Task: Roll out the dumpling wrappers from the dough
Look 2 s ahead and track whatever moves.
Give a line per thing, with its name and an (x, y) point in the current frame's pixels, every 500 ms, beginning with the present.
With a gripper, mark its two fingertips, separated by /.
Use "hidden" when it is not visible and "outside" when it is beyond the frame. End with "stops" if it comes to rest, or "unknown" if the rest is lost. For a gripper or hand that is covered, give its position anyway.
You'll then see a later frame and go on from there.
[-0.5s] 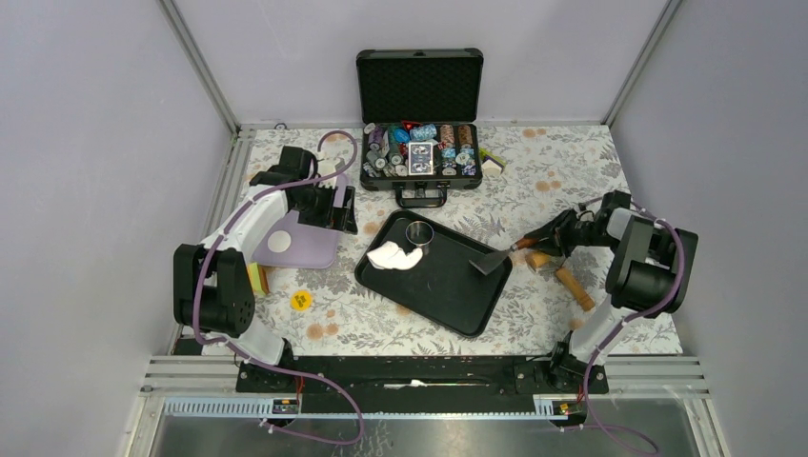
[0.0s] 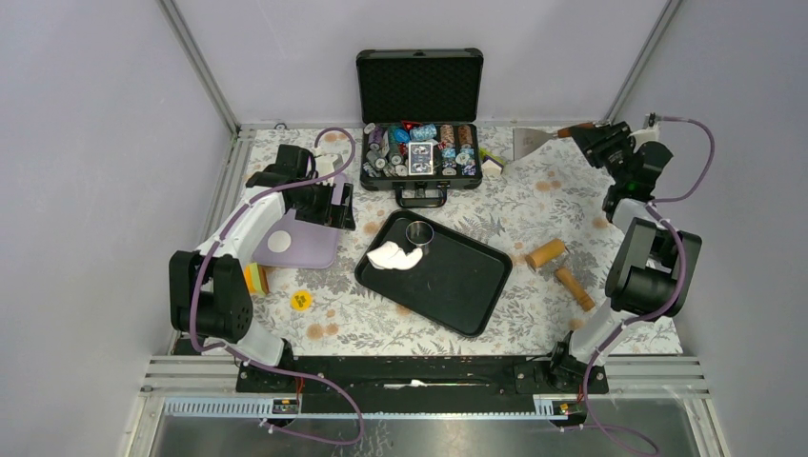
metal scraper with wooden handle: (548, 139) (512, 194) (512, 204) stops
round white dough wrapper: (279, 241) (279, 241) (279, 241) (279, 241) (292, 202)
robot's left gripper: (325, 221)/(354, 226) (325, 221)/(354, 226) (324, 221)/(353, 227) (306, 216)/(337, 223) (263, 211)/(299, 217)
robot's right gripper: (571, 127)/(573, 132) (532, 176)/(536, 180) (529, 191)/(538, 199) (537, 187)/(565, 197) (532, 206)/(562, 189)

